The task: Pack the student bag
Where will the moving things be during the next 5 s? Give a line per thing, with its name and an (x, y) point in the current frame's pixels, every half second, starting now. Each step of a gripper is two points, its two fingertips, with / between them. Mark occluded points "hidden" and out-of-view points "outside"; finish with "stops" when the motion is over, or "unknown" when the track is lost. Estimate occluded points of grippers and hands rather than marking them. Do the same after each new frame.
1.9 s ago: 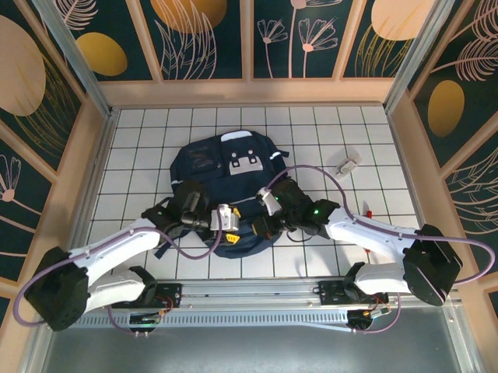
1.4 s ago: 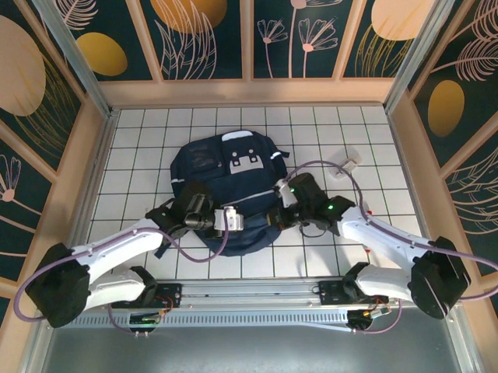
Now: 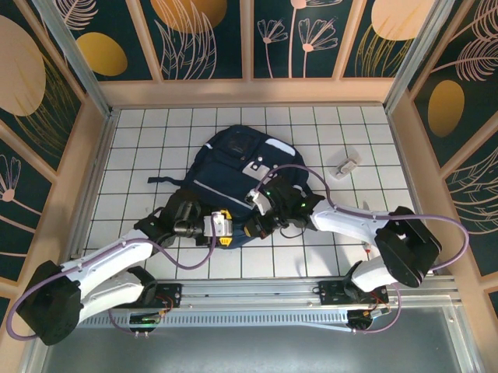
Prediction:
navy blue backpack: (242, 186) (243, 185) (232, 189) (228, 194) (227, 195) (227, 195) (228, 195) (229, 196) (231, 200) stops
robot's left gripper: (230, 219)/(230, 238) (232, 218)/(232, 218) (224, 224)/(224, 225) (235, 238)/(233, 251) (226, 179)/(242, 192) (240, 204)/(253, 207) (246, 207)/(256, 208) (249, 203)/(249, 203) (248, 199)/(249, 199) (255, 202)/(255, 202) (256, 200)/(256, 200)
robot's right gripper: (246, 231)/(246, 231) (255, 224)/(255, 223) (275, 205)/(277, 205) (286, 181)/(296, 181) (266, 193)/(274, 191) (281, 190)/(294, 180) (294, 181)/(321, 177) (272, 207)/(288, 190) (264, 234)/(263, 213) (260, 223)/(259, 208) (262, 213)/(262, 213)

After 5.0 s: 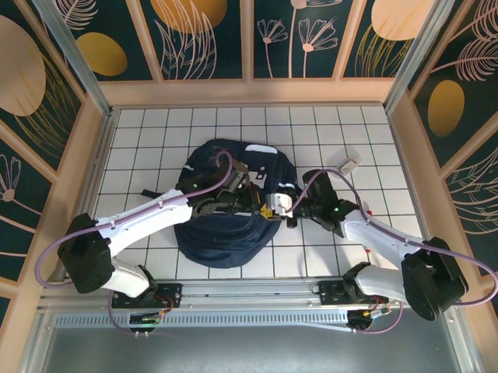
robot's left gripper: (256, 200)/(256, 200) (252, 197)/(252, 197) (258, 192)/(258, 192) (231, 186)/(245, 178) (244, 234)/(258, 226) (249, 241)/(263, 232) (266, 257)/(284, 250) (251, 238)/(263, 229) (248, 237)/(259, 229) (253, 231)/(256, 228) (250, 227)/(250, 227)
robot's right gripper: (262, 213)/(262, 213) (260, 219)/(260, 219) (254, 227)/(254, 227) (260, 232)/(261, 232) (259, 238)/(264, 232) (266, 212)/(277, 217) (263, 223)/(264, 224) (259, 215)/(259, 216) (256, 213)/(256, 213) (255, 210)/(255, 210) (264, 197)/(264, 197)

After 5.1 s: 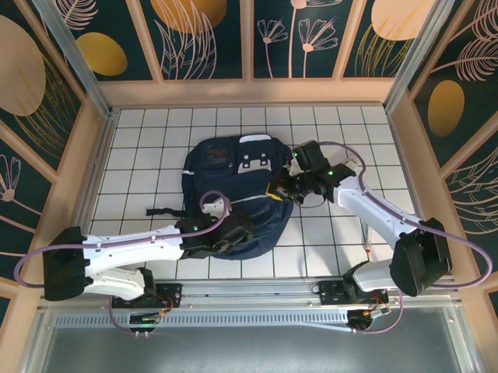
navy blue backpack: (237, 196) (237, 197) (246, 197) (252, 194) (257, 194) (258, 195) (261, 194) stops
robot's left gripper: (244, 227)/(244, 227) (247, 226)/(247, 226) (275, 219)/(275, 219) (236, 223)/(236, 223) (269, 222)/(270, 222) (212, 215)/(215, 215) (242, 198)/(259, 207) (268, 196)/(283, 212) (270, 186)/(271, 187) (264, 190)/(265, 191) (262, 188)/(263, 189)
robot's right gripper: (268, 193)/(269, 193) (269, 184)/(283, 193) (277, 199)/(280, 202) (285, 188)/(288, 193) (268, 200)/(272, 204) (273, 197)/(274, 198) (268, 190)/(274, 197) (281, 176)/(287, 186) (319, 165)/(336, 187) (351, 167)/(366, 182) (340, 159)/(354, 172)

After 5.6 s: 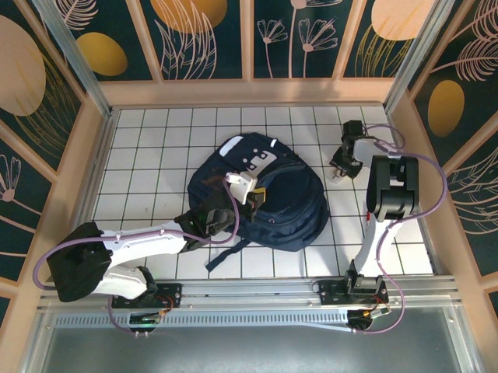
navy blue backpack: (259, 193) (261, 192) (264, 191) (264, 190) (261, 189) (265, 195) (259, 195) (248, 193) (240, 194) (232, 196) (237, 196)
small white stapler: (342, 172) (318, 181) (289, 189) (277, 186) hidden hidden hidden (254, 183) (247, 184) (240, 184) (244, 186)
robot's left gripper: (262, 188)/(264, 189) (262, 186)/(263, 187) (273, 182)/(274, 183) (267, 177)/(268, 178) (266, 175)/(267, 176) (274, 188)/(275, 189) (273, 189)/(274, 189) (243, 178)/(244, 178) (224, 172)/(225, 173) (221, 175)/(223, 176) (233, 183)/(234, 183)
robot's right gripper: (337, 166)/(347, 173) (331, 157)/(342, 165) (283, 177)/(293, 186) (272, 174)/(281, 183) (269, 168)/(282, 182) (292, 187)/(296, 191) (280, 190)/(282, 191) (299, 175)/(309, 184) (356, 189)/(370, 209) (342, 184)/(358, 203) (363, 213)/(375, 231)

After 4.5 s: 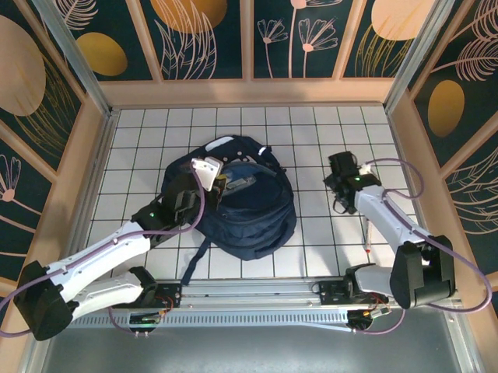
navy blue backpack: (232, 196) (236, 196) (241, 196) (242, 195) stops
white marker with red cap: (369, 232) (368, 231) (366, 229) (349, 217) (311, 193) (286, 194) (264, 194) hidden hidden hidden hidden
robot's left gripper: (221, 174)/(222, 175) (231, 182)/(233, 183) (239, 184)/(240, 184) (244, 185)/(245, 185) (248, 183)/(249, 184) (251, 186)/(252, 187) (251, 189)/(253, 191) (244, 185)/(256, 197) (226, 194)/(231, 214) (230, 198)/(229, 213) (236, 203)/(233, 218)
robot's right gripper: (335, 183)/(352, 202) (364, 210)/(376, 229) (366, 225)/(371, 231) (353, 216)/(354, 218) (311, 188)/(313, 190) (270, 186)/(272, 188) (269, 185)/(277, 196) (283, 187)/(294, 194) (287, 200)/(300, 204) stops

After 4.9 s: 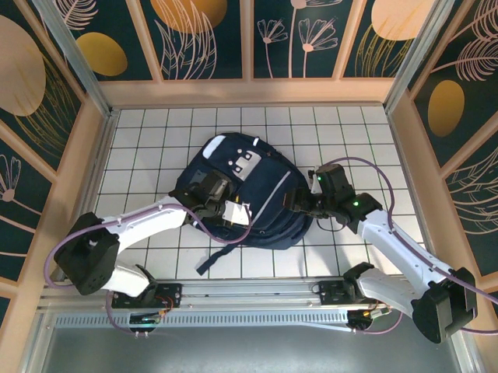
navy blue backpack: (245, 193) (248, 194) (250, 195) (254, 197) (257, 198) (257, 199) (257, 199) (257, 198) (254, 196) (246, 190) (241, 185)
robot's left gripper: (236, 202)/(232, 218) (238, 216)/(238, 216) (252, 214)/(252, 214) (257, 214)/(257, 214) (260, 215)/(260, 215) (260, 214)/(260, 214) (261, 213)/(261, 213) (260, 213)/(260, 213) (255, 211)/(255, 211) (241, 206)/(241, 206) (226, 193)/(228, 209)
robot's right gripper: (286, 201)/(299, 205) (286, 202)/(299, 206) (286, 207)/(295, 209) (270, 230)/(279, 229) (268, 214)/(284, 217) (272, 215)/(282, 217) (279, 215)/(288, 217) (279, 215)/(282, 216) (289, 211)/(290, 211) (284, 218)/(284, 218) (263, 234)/(263, 234)

